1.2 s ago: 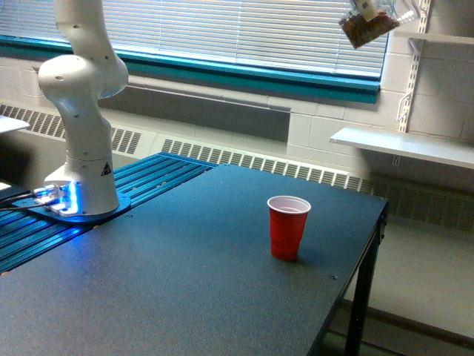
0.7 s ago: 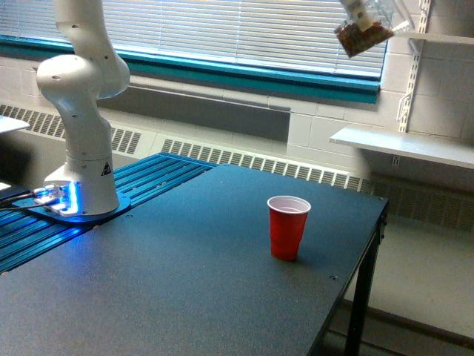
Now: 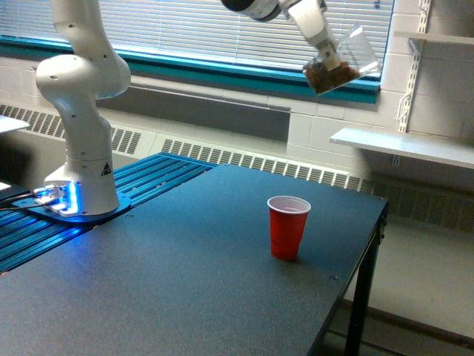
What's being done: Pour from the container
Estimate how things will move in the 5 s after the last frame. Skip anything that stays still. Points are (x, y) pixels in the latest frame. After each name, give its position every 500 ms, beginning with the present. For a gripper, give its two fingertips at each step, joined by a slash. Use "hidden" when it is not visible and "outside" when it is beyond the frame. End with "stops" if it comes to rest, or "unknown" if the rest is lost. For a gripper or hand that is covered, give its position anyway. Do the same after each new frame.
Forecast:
clear plastic cup: (342, 62) (314, 88) (289, 114) (269, 137) (260, 149) (259, 153) (259, 157) stops
brown nuts: (328, 76) (301, 102) (277, 126) (257, 148) (252, 159) (252, 162) (252, 165) (253, 168) (256, 168) (257, 170) hidden
gripper: (339, 68)/(339, 68) (311, 95)/(311, 95) (282, 125)/(283, 125) (267, 142)/(267, 142) (259, 153)/(260, 153) (253, 160)/(253, 160) stops

